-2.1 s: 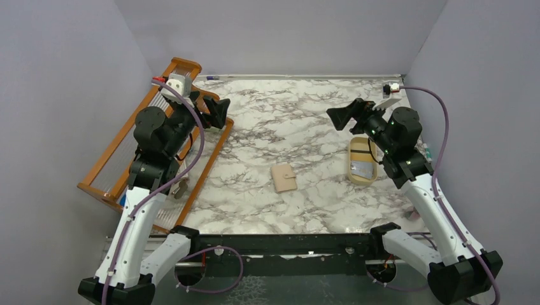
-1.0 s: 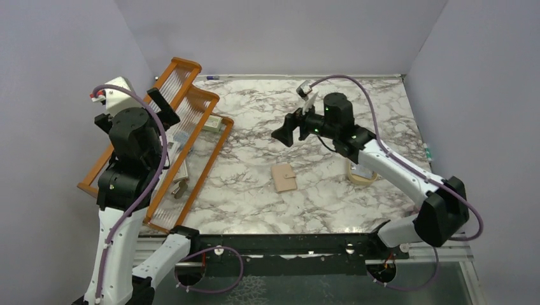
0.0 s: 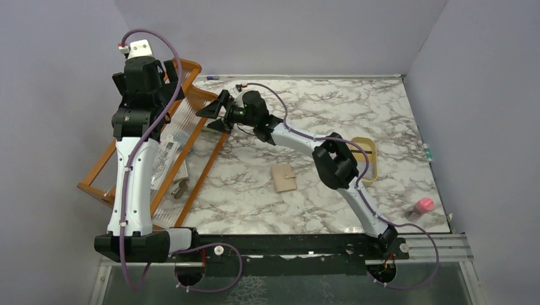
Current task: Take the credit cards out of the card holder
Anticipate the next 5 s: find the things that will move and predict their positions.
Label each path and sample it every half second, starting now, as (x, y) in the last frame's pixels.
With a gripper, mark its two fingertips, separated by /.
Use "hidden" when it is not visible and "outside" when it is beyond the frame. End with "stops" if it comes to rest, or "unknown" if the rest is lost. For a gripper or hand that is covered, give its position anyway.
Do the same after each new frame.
orange wooden shelf rack: (160, 147) (160, 147) (160, 147) (165, 145) (202, 126) (249, 98) (282, 86) (294, 78) (301, 70) (304, 66) (304, 66)
robot's left gripper: (138, 94)/(170, 86) (143, 95)/(174, 87) (143, 95)/(174, 87) (142, 95)/(174, 87) (146, 92)/(178, 85) (150, 87)/(182, 81) (158, 85)/(190, 81) (170, 87)/(201, 85) (177, 88)/(207, 87) (188, 104)/(216, 104) (200, 129)/(225, 127)
robot's right gripper: (197, 115)/(207, 127) (189, 120)/(195, 130) (187, 123)/(187, 124) (195, 123)/(196, 124) (233, 109)/(234, 110) (282, 88)/(282, 90) (313, 83)/(313, 85) (324, 80)/(324, 81) (331, 67)/(330, 71) (337, 71)/(332, 90) (310, 104)/(323, 116)

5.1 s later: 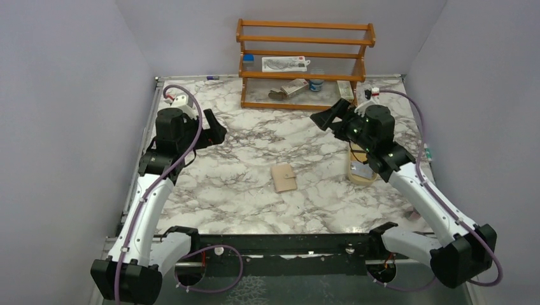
beige oval tray: (362, 161) (362, 161) (362, 161) (362, 161) (358, 159) (337, 149) (314, 140) (293, 139) (288, 138) stops
robot's left gripper: (202, 134)/(225, 129) (221, 145)/(240, 137) (225, 141)/(243, 134) (226, 137)/(244, 131) (225, 133)/(244, 128) (224, 134)/(243, 129) (221, 133)/(241, 128) (218, 134)/(237, 128) (217, 133)/(237, 128) (229, 160)/(246, 153) (242, 162)/(260, 157)
robot's right gripper: (313, 116)/(329, 124) (336, 135)/(358, 144) (346, 144)/(357, 148) (346, 152)/(351, 153) (348, 153)/(348, 153) (339, 150)/(339, 150) (295, 136)/(296, 136) (275, 146)/(276, 146) (272, 147)/(277, 137) (276, 163)/(282, 148) (283, 181)/(289, 166)

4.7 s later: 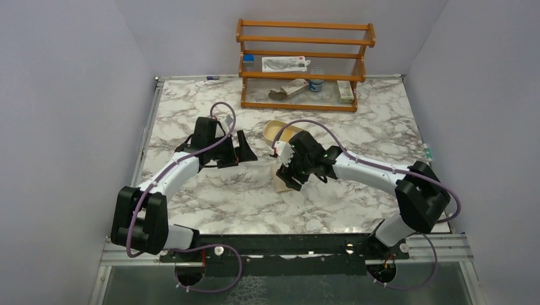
tan card holder: (284, 178) (284, 178) (284, 178) (284, 178) (285, 177) (291, 179) (295, 179) stops
robot's left gripper: (238, 162)/(256, 157) (242, 162)/(260, 157) (241, 162)/(259, 157) (252, 163)/(269, 159) (265, 169)/(283, 164) (268, 165)/(285, 160) (268, 169)/(285, 164) (266, 170)/(284, 166) stops
robot's right gripper: (287, 185)/(294, 171) (284, 181)/(290, 167) (284, 180)/(288, 172) (285, 175)/(285, 175) (290, 169)/(290, 169) (292, 165)/(292, 165) (299, 166)/(299, 166) (304, 162)/(324, 157) (302, 169)/(320, 162) (292, 185)/(311, 174) (291, 191)/(309, 178)

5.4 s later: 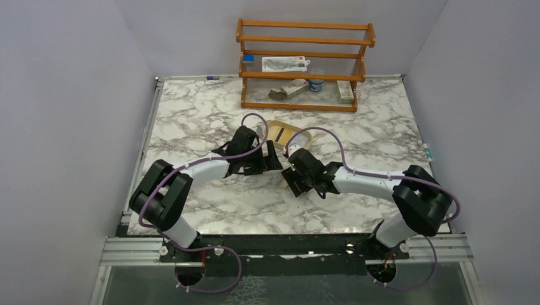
tan card holder: (296, 180) (296, 180) (293, 178) (289, 178) (287, 178) (289, 165) (288, 161) (287, 161) (287, 162) (290, 143) (272, 172)
robot's left gripper: (263, 171)/(282, 167) (263, 172)/(281, 169) (262, 174)/(280, 170) (262, 177)/(279, 172) (262, 176)/(277, 169) (268, 174)/(278, 165) (276, 170)/(278, 160) (279, 169)/(280, 161) (279, 164)/(279, 164) (277, 142)/(277, 142) (261, 169)/(261, 169)
robot's right gripper: (294, 187)/(307, 178) (291, 189)/(308, 177) (293, 183)/(296, 181) (290, 184)/(291, 184) (294, 182)/(295, 182) (291, 173)/(291, 173) (289, 170)/(290, 170) (291, 171)/(291, 171) (292, 173)/(292, 173) (294, 169)/(302, 169) (297, 157)/(314, 155)

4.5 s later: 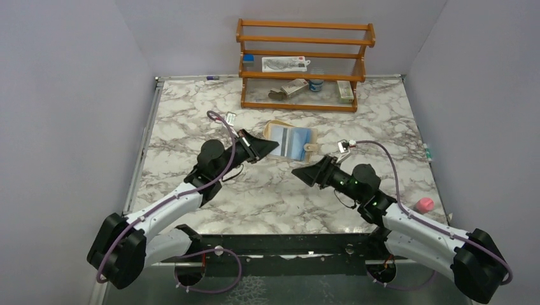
tan card holder: (290, 142) (272, 173) (276, 179) (278, 179) (277, 178) (275, 178) stops
robot's left gripper: (277, 143)/(277, 143) (261, 168)/(261, 168) (265, 175)/(265, 175) (266, 176)/(266, 176) (268, 177)/(268, 177) (265, 179)/(265, 179) (252, 179)/(264, 173) (251, 180)/(259, 175) (255, 181)/(261, 177) (253, 185)/(255, 183) (255, 185)/(256, 184)
robot's right gripper: (294, 169)/(302, 169) (297, 157)/(314, 155) (284, 163)/(299, 158) (273, 169)/(284, 166) (266, 176)/(273, 177) (268, 182)/(273, 184) stops

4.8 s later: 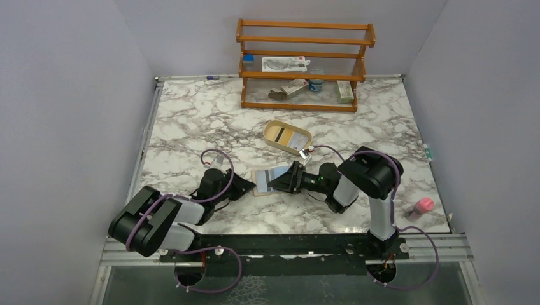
robot's left gripper: (253, 185)/(255, 184) (257, 185)/(257, 185) (257, 185)/(257, 185) (260, 185)/(260, 185) (262, 183)/(262, 183) (264, 183)/(264, 183) stops
robot's right gripper: (269, 183)/(273, 186) (269, 184)/(273, 187) (269, 182)/(276, 184) (265, 178)/(275, 179) (266, 174)/(278, 176) (266, 172)/(280, 175) (263, 172)/(276, 172) (264, 175)/(275, 174) (264, 179)/(273, 176) (265, 188)/(270, 185) (267, 191)/(270, 187)

